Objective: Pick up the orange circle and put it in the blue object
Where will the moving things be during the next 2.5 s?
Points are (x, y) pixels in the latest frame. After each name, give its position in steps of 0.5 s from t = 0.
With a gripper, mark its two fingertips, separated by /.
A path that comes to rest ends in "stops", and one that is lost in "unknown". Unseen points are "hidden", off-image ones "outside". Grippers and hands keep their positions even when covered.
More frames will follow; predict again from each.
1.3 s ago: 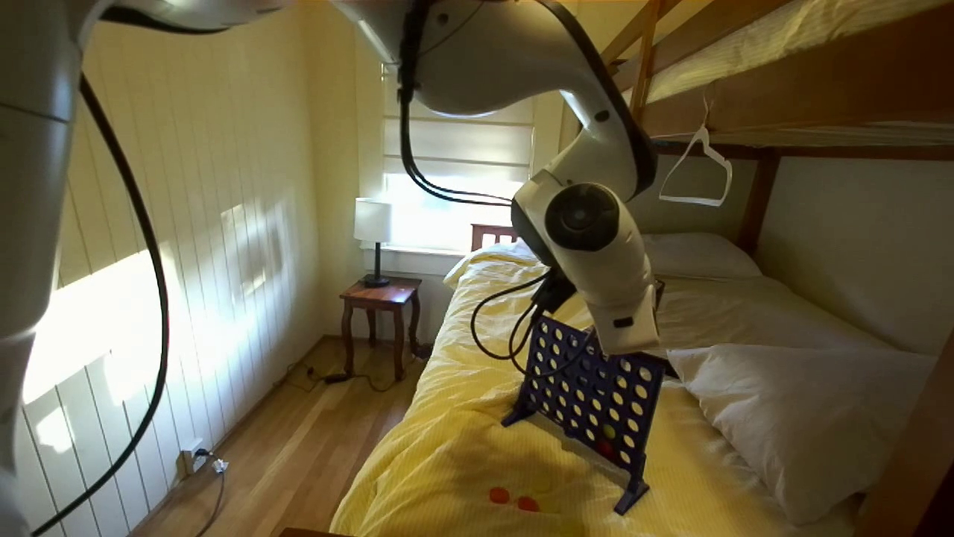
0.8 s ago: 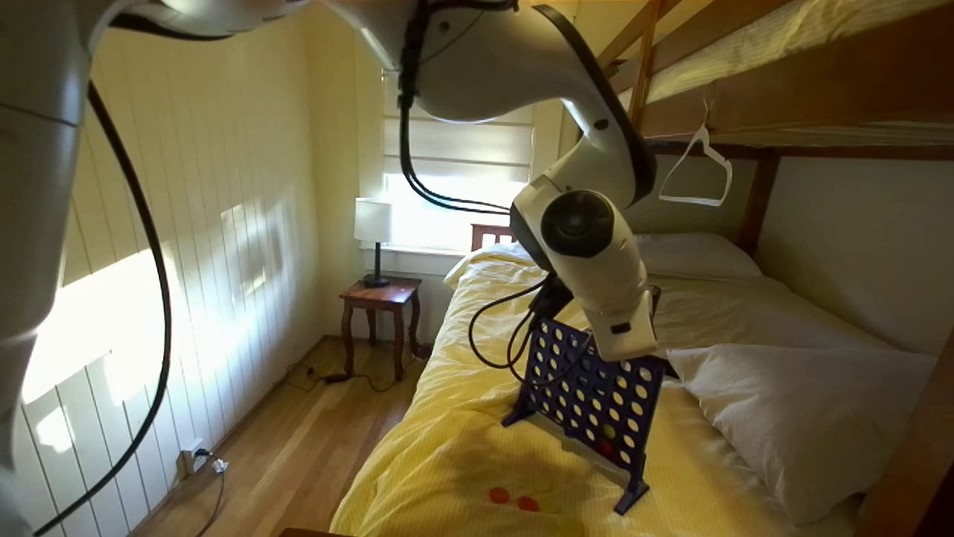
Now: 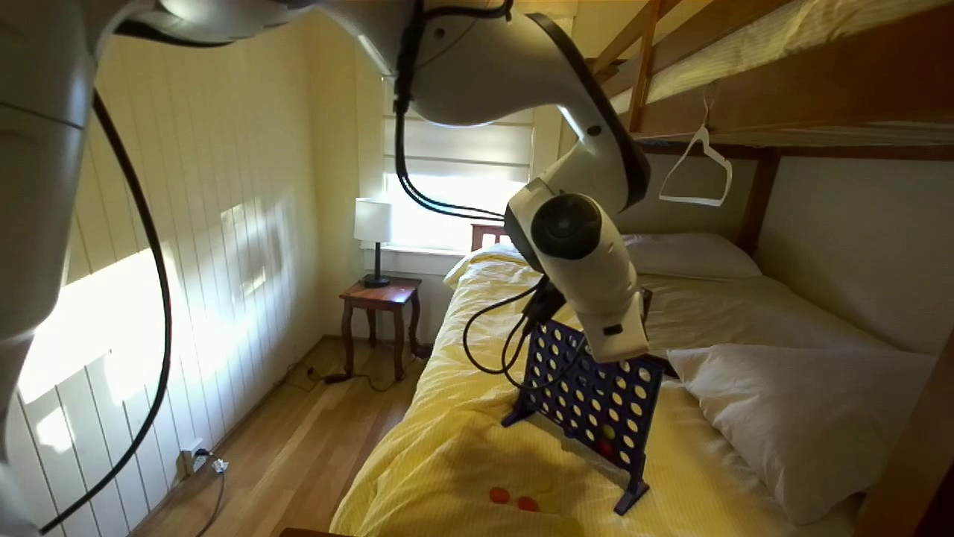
orange-red game disc: (623, 367) (617, 388) (612, 409) (610, 418) hidden hidden
gripper: (632, 345)/(633, 343) (632, 346)/(633, 344) (626, 356)/(636, 338) (615, 356)/(633, 315) (607, 384)/(609, 333) (614, 410)/(596, 358)

